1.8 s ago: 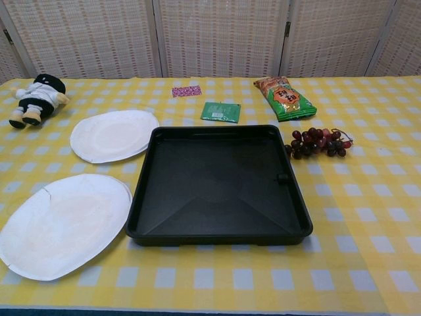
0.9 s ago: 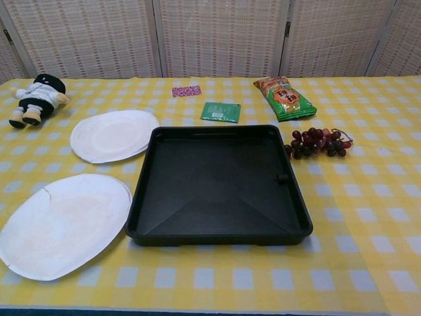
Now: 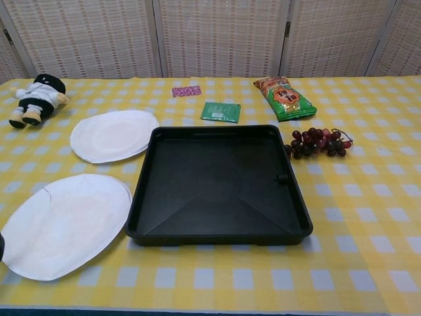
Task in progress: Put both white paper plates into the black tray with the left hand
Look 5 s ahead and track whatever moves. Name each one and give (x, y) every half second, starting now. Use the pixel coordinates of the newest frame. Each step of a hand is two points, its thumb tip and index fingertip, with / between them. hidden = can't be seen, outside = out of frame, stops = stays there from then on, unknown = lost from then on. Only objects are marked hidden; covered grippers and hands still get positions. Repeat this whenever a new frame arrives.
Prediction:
white paper plate: (66, 226) (66, 226) (66, 226) (69, 220) (42, 183) (36, 140) (98, 143) (169, 151) (201, 158) (219, 167) (226, 178)
left robot hand: (0, 290)/(0, 261) (8, 284)/(18, 259) (20, 274)/(29, 253) (26, 259)/(27, 250) outside outside (68, 164)/(67, 157) (128, 167)/(128, 162) (164, 173)/(166, 167) (185, 182)/(188, 176) (191, 200)/(206, 170)

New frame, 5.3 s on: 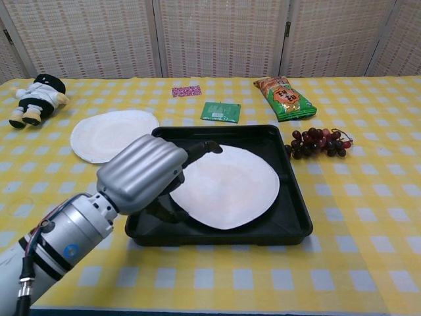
left robot hand: (187, 215)/(220, 151) (140, 182)/(168, 126) (76, 143)/(90, 116) (61, 142)/(77, 119) (67, 162)/(79, 142) (81, 165)/(91, 146) (86, 163)/(94, 147) (92, 160)/(99, 148) (97, 160)/(99, 151) (99, 157)/(100, 151) (103, 153)/(104, 150)

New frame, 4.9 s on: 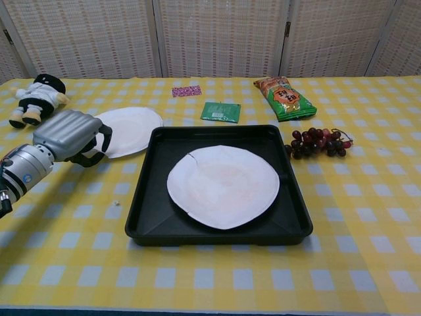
white paper plate: (120, 132) (120, 130) (113, 122) (109, 113) (122, 97) (168, 124) (200, 133) (228, 143) (236, 153) (237, 165) (234, 179)
left robot hand: (103, 154)/(103, 151) (105, 148)/(105, 145) (101, 130)/(102, 126) (95, 103)/(95, 99) (96, 88)/(97, 83) (136, 114)/(139, 109) (174, 126)/(176, 121) (206, 134)/(209, 130) (218, 149)/(220, 145) (221, 176)/(237, 149) (216, 207)/(256, 139)

